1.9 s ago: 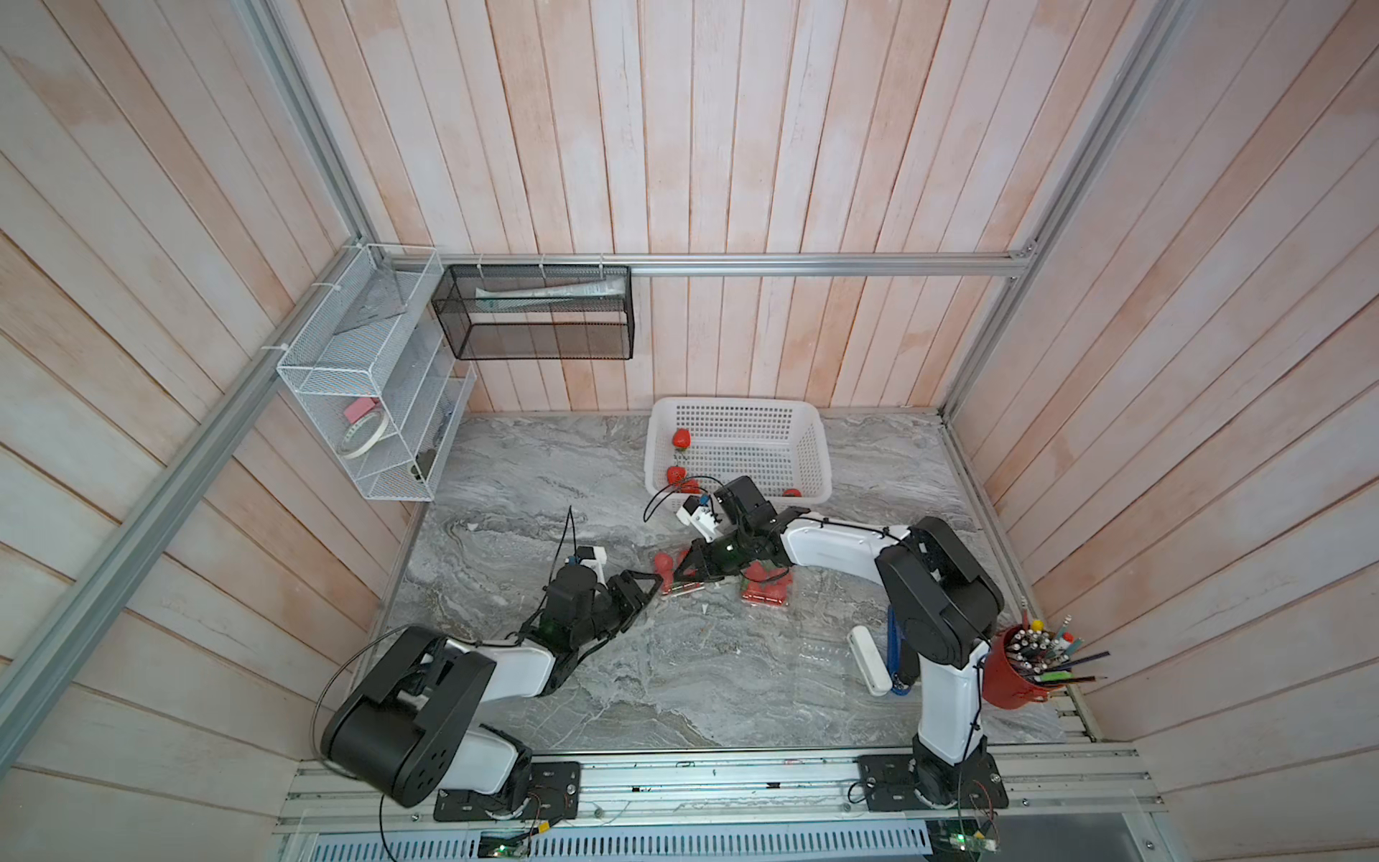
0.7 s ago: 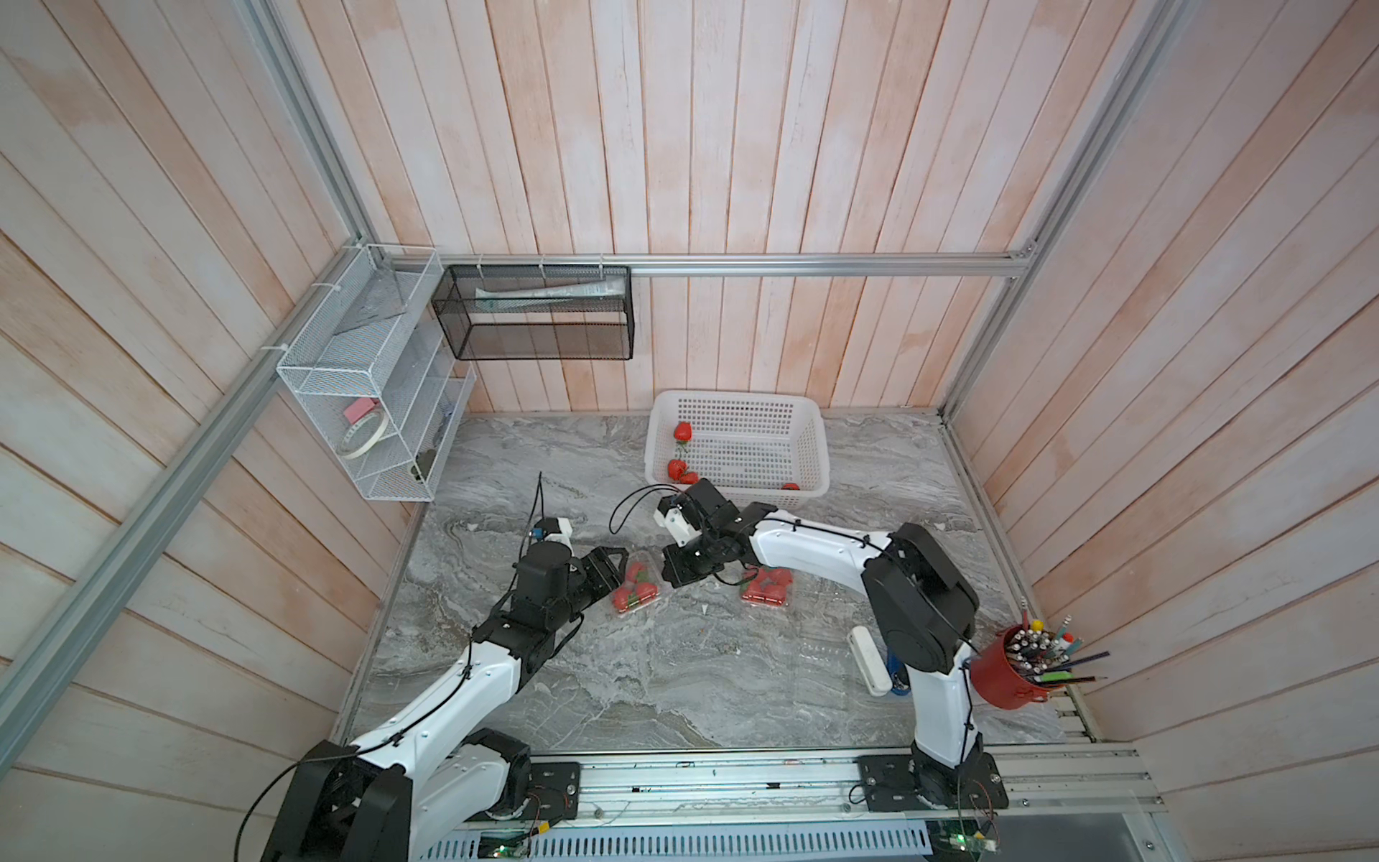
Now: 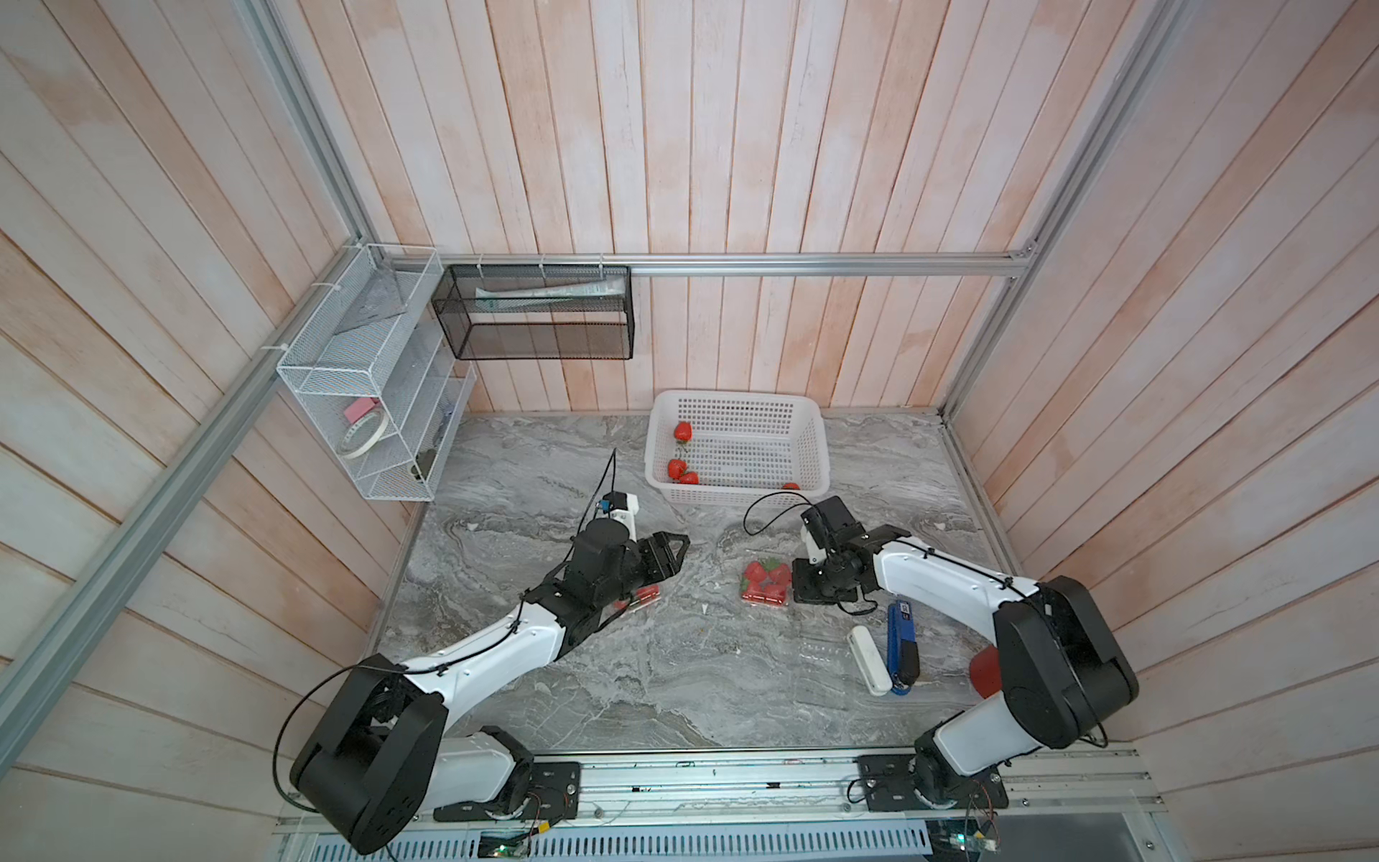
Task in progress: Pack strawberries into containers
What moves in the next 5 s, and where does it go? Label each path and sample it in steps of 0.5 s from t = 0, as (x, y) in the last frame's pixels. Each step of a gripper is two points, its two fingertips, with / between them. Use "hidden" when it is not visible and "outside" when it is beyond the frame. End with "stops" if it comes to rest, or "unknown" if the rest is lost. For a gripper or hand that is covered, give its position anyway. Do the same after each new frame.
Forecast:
white plastic basket: (737, 444) (737, 444) (737, 444) (737, 444) (736, 443) (735, 442) (736, 441) (737, 440) (749, 442) (760, 447) (766, 451)
clamshell of strawberries: (765, 582) (743, 584) (699, 591) (677, 599) stops
red strawberry: (677, 468) (677, 468) (677, 468) (676, 468) (676, 467) (675, 466) (676, 464) (677, 464) (699, 464) (720, 466) (732, 471)
red strawberry: (683, 433) (683, 433) (683, 433) (683, 433) (683, 432) (683, 431) (683, 430) (683, 429) (699, 431) (713, 436) (719, 442)
red strawberry: (689, 478) (689, 478) (689, 478) (689, 478) (689, 476) (689, 474) (689, 473) (689, 472) (699, 477) (709, 484) (717, 491)
robot's left gripper: (663, 548)/(687, 540) (656, 547)/(681, 538) (644, 549)/(669, 539) (637, 545)/(663, 536) (638, 545)/(665, 535) (636, 544)/(663, 535) (628, 495)/(667, 482) (633, 469)/(669, 455) (653, 456)/(677, 446) (672, 480)/(693, 473) (687, 487)/(708, 480)
robot's right gripper: (801, 594)/(803, 594) (782, 569)/(783, 569) (713, 587)/(715, 586) (783, 563)/(785, 563) (788, 590)/(790, 590) (720, 566)/(722, 566) (695, 492)/(698, 492) (741, 425)/(758, 426) (754, 476)/(796, 475) (772, 487)/(813, 481) (781, 497)/(820, 490)

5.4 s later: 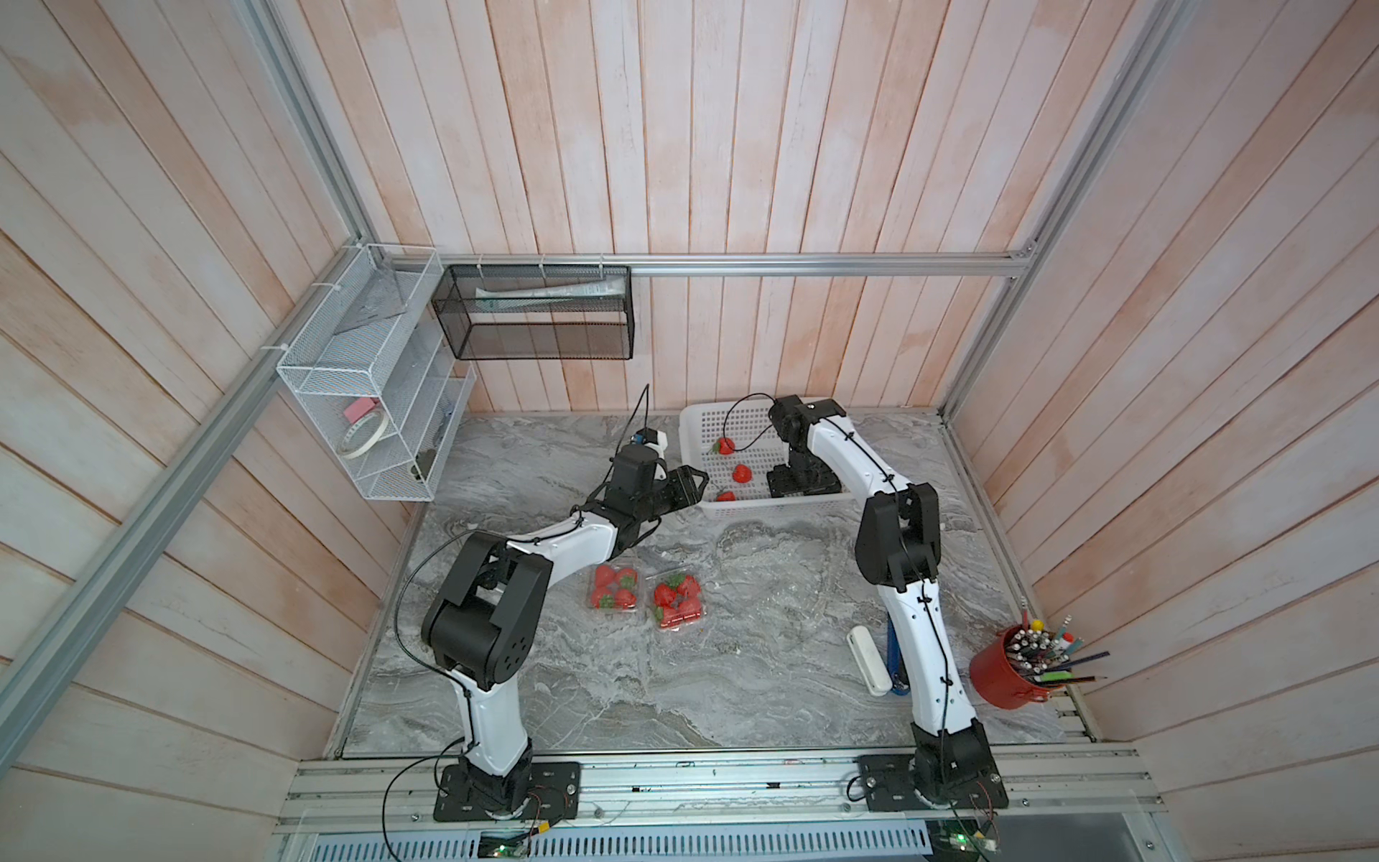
red strawberry: hidden (830, 487) hidden hidden hidden hidden hidden hidden (775, 625) stops
robot's left gripper: (687, 484)/(707, 477) (687, 483)/(707, 476) (687, 485)/(707, 478) (686, 486)/(706, 479) (686, 486)/(706, 479) (679, 483)/(700, 476) (652, 465)/(675, 457) (643, 476)/(667, 467) (647, 478)/(681, 466) (667, 470)/(698, 459) (666, 473)/(695, 462)
robot's right gripper: (781, 506)/(821, 498) (801, 485)/(839, 479) (800, 502)/(826, 499) (791, 494)/(827, 492) (791, 484)/(809, 484) (792, 478)/(811, 478) (767, 528)/(788, 525) (765, 613)/(786, 613) (758, 566)/(792, 566) (743, 443)/(770, 445) (725, 465)/(755, 464)

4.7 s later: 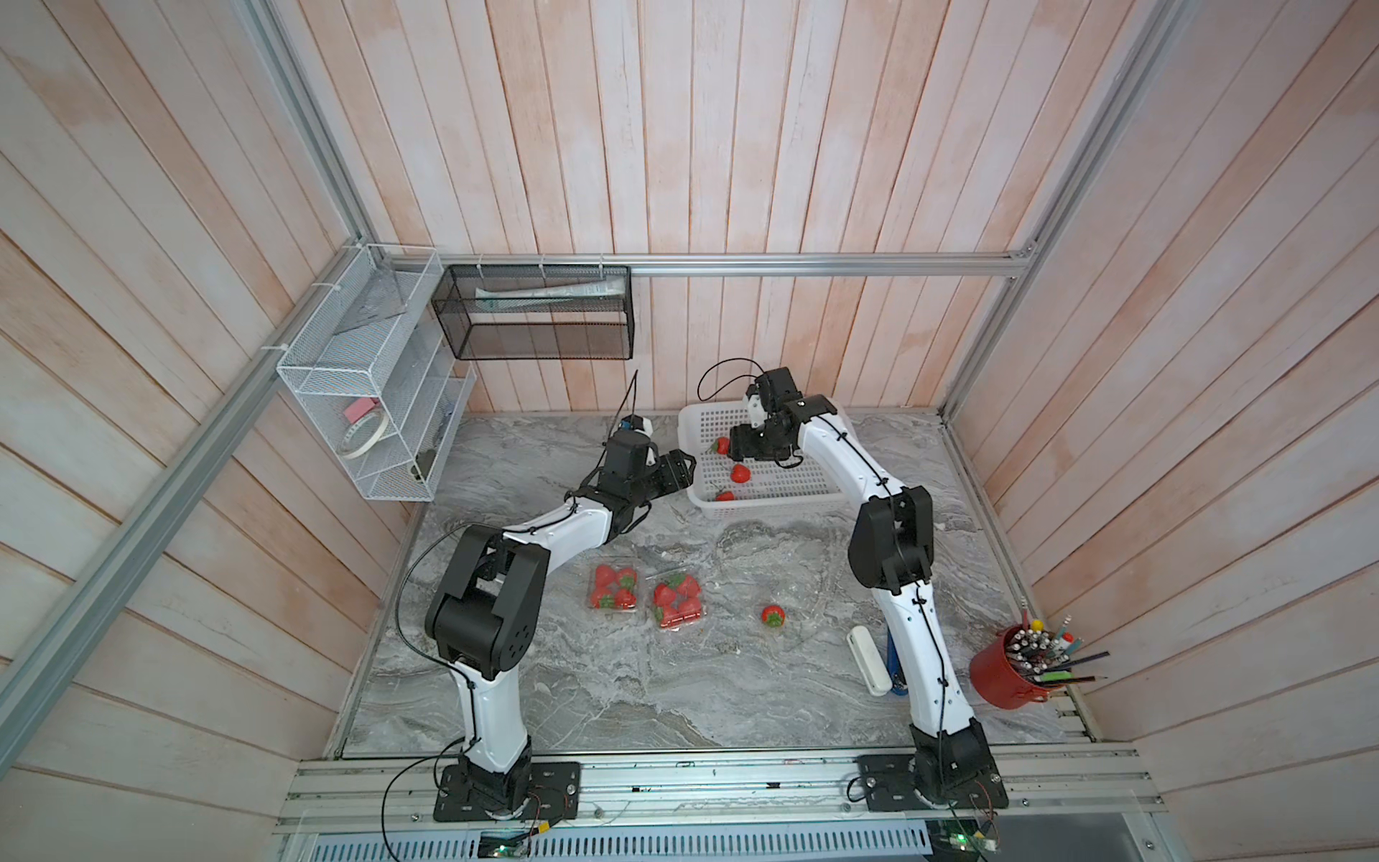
red strawberry: (739, 474) (741, 478) (738, 482) hidden hidden hidden (795, 631) (799, 625) stops
robot's left gripper: (665, 472)/(695, 461) (665, 474)/(693, 462) (662, 478)/(689, 466) (661, 483)/(688, 471) (658, 479)/(686, 467) (640, 475)/(669, 462) (636, 486)/(666, 473) (642, 483)/(675, 469) (665, 471)/(695, 461) (679, 479)/(699, 472) (701, 486)/(713, 483)
robot's right gripper: (728, 453)/(756, 452) (725, 475)/(753, 473) (720, 478)/(752, 474) (728, 481)/(745, 479) (730, 467)/(745, 465) (758, 494)/(776, 491) (780, 611)/(800, 610) (765, 572)/(801, 571) (742, 449)/(774, 448) (714, 440)/(746, 437) (713, 449)/(742, 446)

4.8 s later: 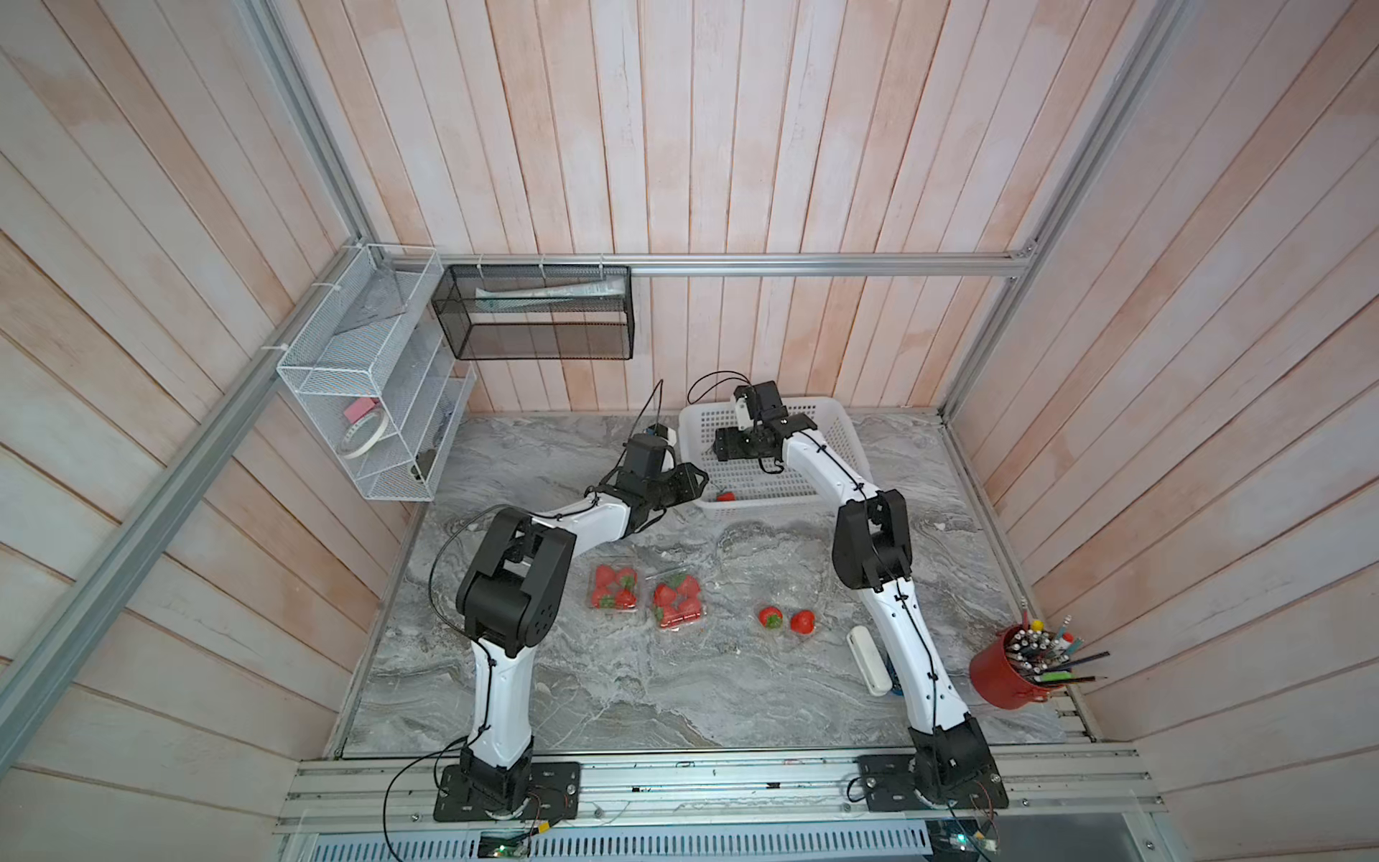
robot's left gripper: (695, 482)/(708, 477) (704, 490)/(715, 487) (689, 491)/(711, 481) (673, 476)/(701, 464) (666, 485)/(695, 474) (665, 486)/(695, 474) (671, 473)/(702, 462) (686, 479)/(704, 472) (692, 472)/(706, 467) (689, 471)/(703, 466) (681, 477)/(711, 467)
robot's right gripper: (713, 447)/(745, 445) (717, 450)/(736, 447) (721, 452)/(737, 450) (750, 479)/(769, 476) (781, 606)/(802, 605) (771, 603)/(807, 601) (763, 464)/(796, 464) (730, 491)/(760, 487) (728, 514)/(751, 509) (730, 504)/(740, 502) (727, 492)/(756, 485)

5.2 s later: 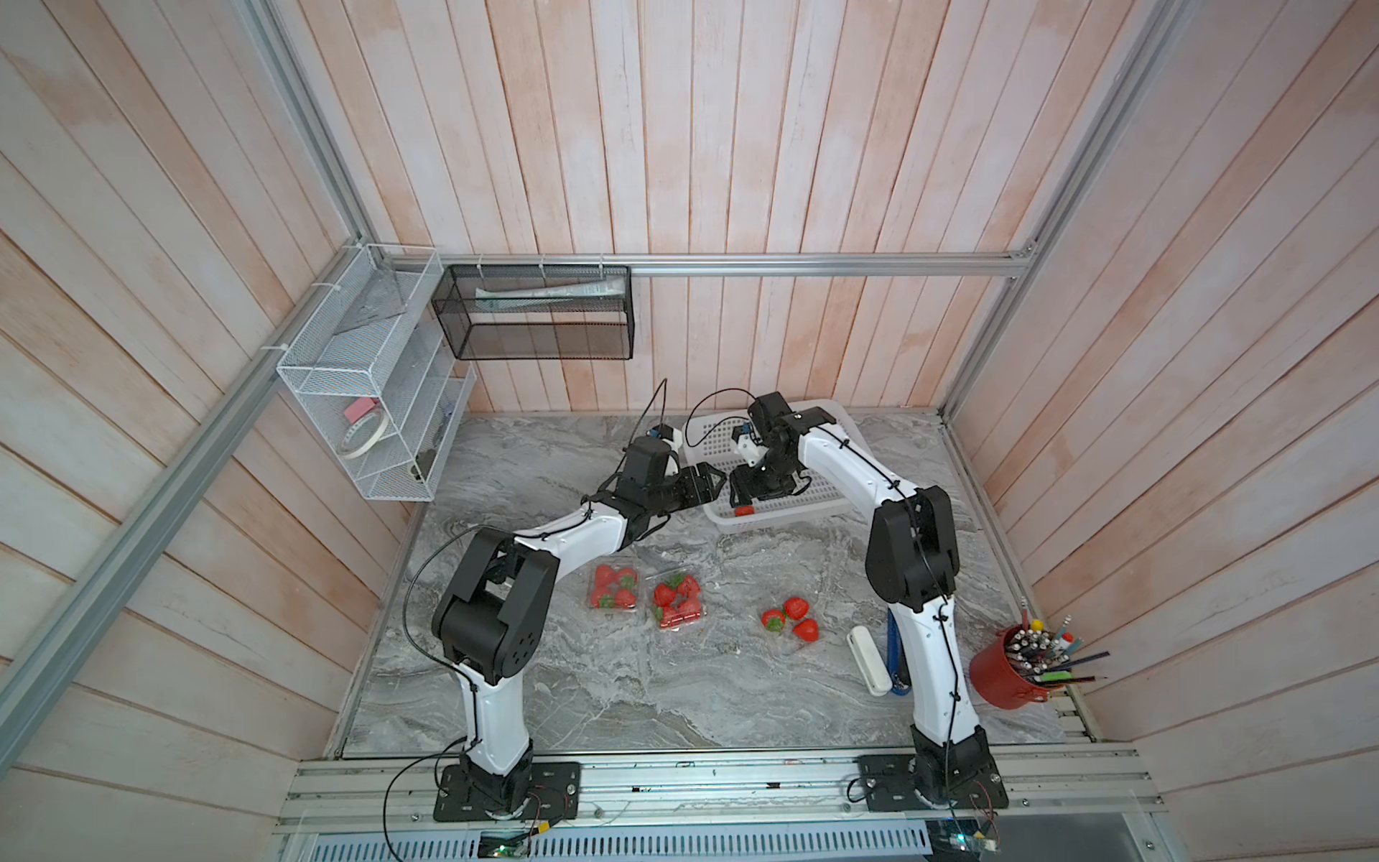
red strawberry: (743, 509) hidden hidden (758, 504) (771, 495) (782, 546) (783, 635) stops
robot's left gripper: (694, 486)/(724, 477) (705, 492)/(725, 485) (703, 499)/(722, 493) (702, 499)/(721, 492) (693, 488)/(714, 483) (720, 533)/(741, 529) (742, 534)/(761, 529) (735, 511)/(755, 506) (720, 542)/(739, 538) (718, 572)/(741, 564) (719, 566)/(743, 556)
robot's right gripper: (731, 504)/(756, 498) (732, 527)/(758, 519) (739, 530)/(758, 525) (742, 524)/(758, 519) (757, 479)/(775, 476) (784, 561)/(803, 559) (774, 633)/(792, 632) (768, 623)/(801, 621) (803, 560)/(812, 561) (776, 551)/(789, 554) (769, 551)/(778, 552)

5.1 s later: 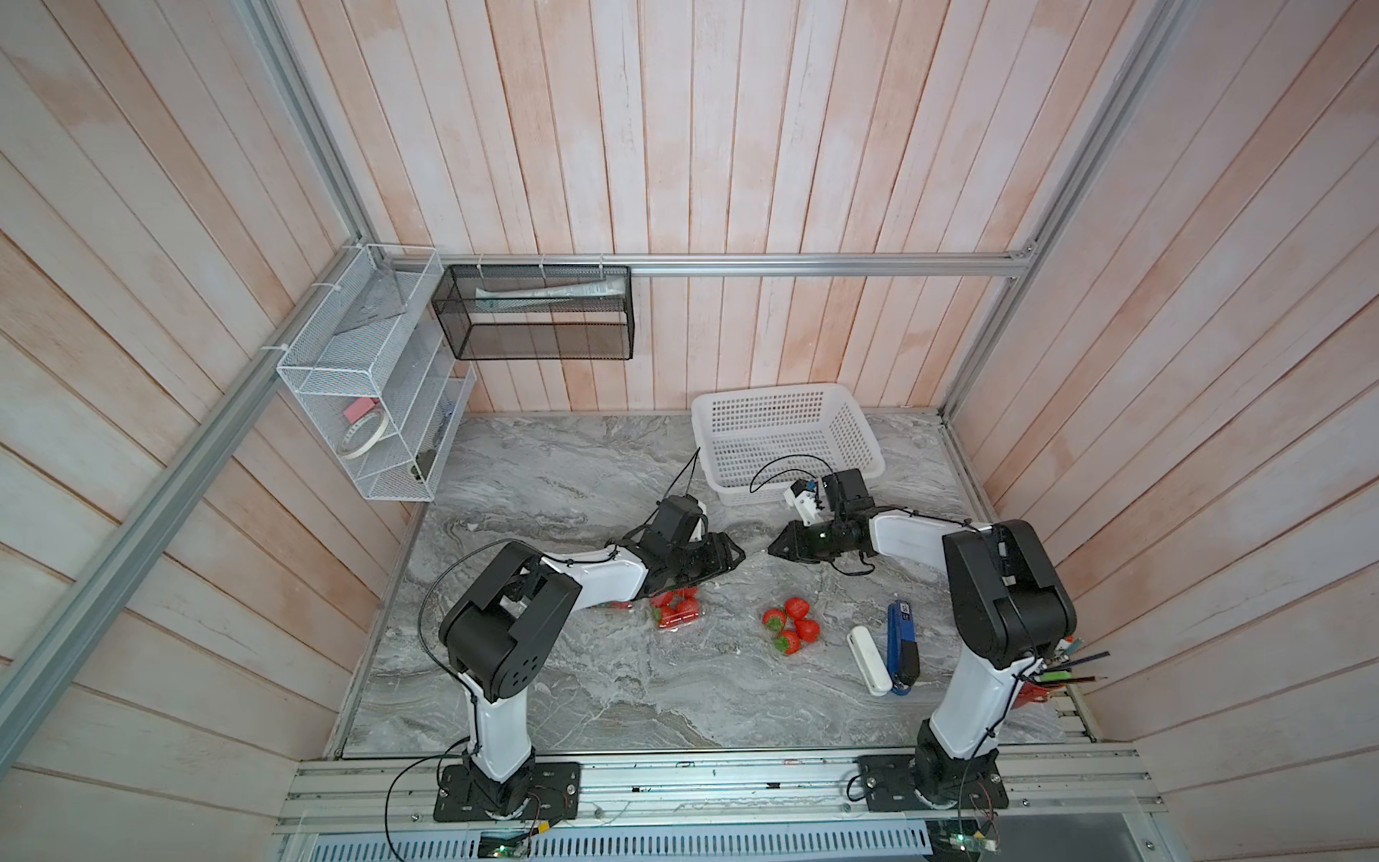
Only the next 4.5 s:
robot's right gripper: (769, 550)/(776, 551) (768, 551)/(774, 552) (767, 559)/(769, 559) (770, 551)/(771, 551) (764, 545)/(765, 545) (760, 547)/(766, 547) (762, 542)/(782, 543) (796, 588)/(810, 592) (782, 643)/(798, 650) (780, 638)/(797, 646)

